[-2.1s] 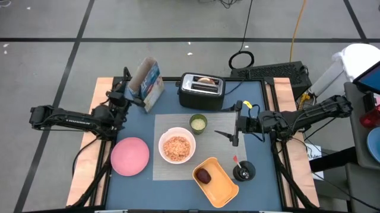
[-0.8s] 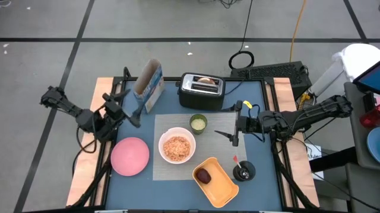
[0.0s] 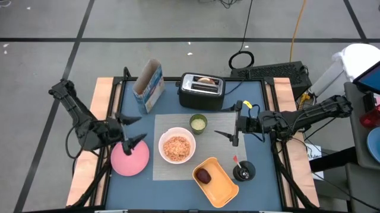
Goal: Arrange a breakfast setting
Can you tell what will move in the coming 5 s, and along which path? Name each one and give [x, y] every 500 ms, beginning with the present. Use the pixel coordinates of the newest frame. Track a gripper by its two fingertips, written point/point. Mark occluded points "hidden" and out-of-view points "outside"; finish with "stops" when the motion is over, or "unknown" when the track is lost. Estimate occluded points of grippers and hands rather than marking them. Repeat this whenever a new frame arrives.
pink plate: [130, 156] [130, 156] [130, 156] [130, 156] [130, 156] [130, 155] [133, 156] [137, 156] [138, 159] [139, 162] [145, 163]
robot's left gripper: [143, 119]/[148, 135] [140, 128]/[146, 140] [133, 130]/[139, 144] [133, 127]/[137, 141] [134, 131]/[136, 142] [136, 135]/[137, 140] [136, 137]/[136, 138] [134, 138]/[134, 139] [133, 139]/[133, 139] [133, 141]/[133, 141] [138, 149]/[138, 149]

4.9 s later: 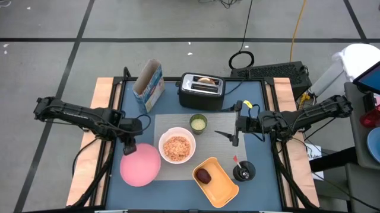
pink plate: [140, 164] [163, 157] [188, 144] [204, 134] [218, 125] [218, 126] [219, 125] [220, 125] stops
robot's left gripper: [135, 147]/[135, 147] [158, 145]/[158, 146] [178, 134]/[178, 134] [201, 121]/[201, 121] [203, 114]/[203, 114] [203, 114]/[203, 114] [204, 113]/[204, 113] [204, 113]/[204, 114] [204, 114]/[204, 115] stops
robot's right gripper: [214, 130]/[217, 111] [214, 130]/[217, 112] [225, 123]/[227, 105] [240, 119]/[241, 102] [237, 121]/[238, 105] [227, 117]/[233, 102] [228, 116]/[232, 108] [229, 114]/[231, 110] stops

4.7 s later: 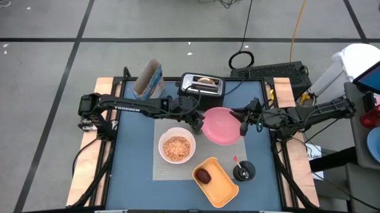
pink plate: [221, 126] [224, 126] [226, 126] [229, 126] [234, 126] [235, 129] [230, 134] stops
robot's right gripper: [230, 113]/[231, 112] [230, 113]/[231, 112] [230, 114]/[231, 112] [239, 112]/[239, 111] [242, 113]/[242, 113] [241, 110]/[241, 110] [235, 118]/[235, 117] [235, 119]/[235, 119] [235, 119]/[235, 119] [233, 121]/[236, 117] [230, 115]/[235, 107]

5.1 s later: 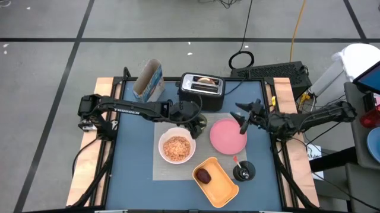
bagel half: [206, 83] [206, 83] [206, 83] [206, 83] [206, 83] [206, 83] [206, 83] [206, 82] [207, 81] [211, 78] [216, 75]
robot's left gripper: [203, 121]/[205, 126] [200, 132]/[201, 138] [185, 122]/[187, 128] stops
robot's right gripper: [230, 112]/[235, 104] [227, 97]/[232, 89] [211, 83]/[216, 76] [203, 77]/[208, 69] [202, 80]/[206, 72] [204, 81]/[208, 74] [205, 81]/[207, 76] [206, 80]/[207, 77] [206, 79]/[207, 78] [208, 76]/[209, 74] [217, 67]/[218, 65]

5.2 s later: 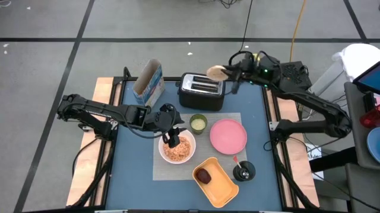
bagel half: [217, 73] [222, 96] [226, 119] [230, 137] [229, 136] [229, 133] stops
robot's right gripper: [221, 68]/[222, 66] [232, 98]/[232, 97] [230, 124]/[230, 123] [229, 131]/[229, 130] [228, 129]/[229, 128] [228, 127]/[229, 124] [225, 125]/[226, 119] [229, 125]/[225, 118] [238, 142]/[230, 135] [238, 154]/[231, 146] [239, 161]/[232, 153]

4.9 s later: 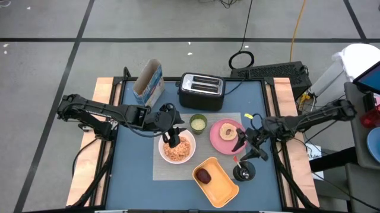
red-handled spoon: [240, 167] [240, 167] [240, 167] [240, 167] [240, 167] [239, 168] [237, 159] [236, 150] [243, 125] [239, 122] [230, 126]
robot's left gripper: [184, 123]/[186, 129] [184, 123]/[186, 129] [184, 123]/[186, 129] [184, 123]/[186, 129] [184, 123]/[186, 129] [184, 122]/[186, 129] [184, 122]/[186, 129] [184, 122]/[186, 129] [185, 122]/[187, 129] [195, 118]/[197, 125] [206, 119]/[207, 126]
robot's right gripper: [240, 161]/[233, 153] [237, 165]/[231, 157] [237, 167]/[231, 160] [235, 164]/[233, 162] [234, 163]/[234, 163] [234, 163]/[233, 162] [236, 158]/[236, 158] [240, 145]/[240, 145] [253, 123]/[253, 123] [248, 125]/[248, 125] [236, 130]/[236, 130]

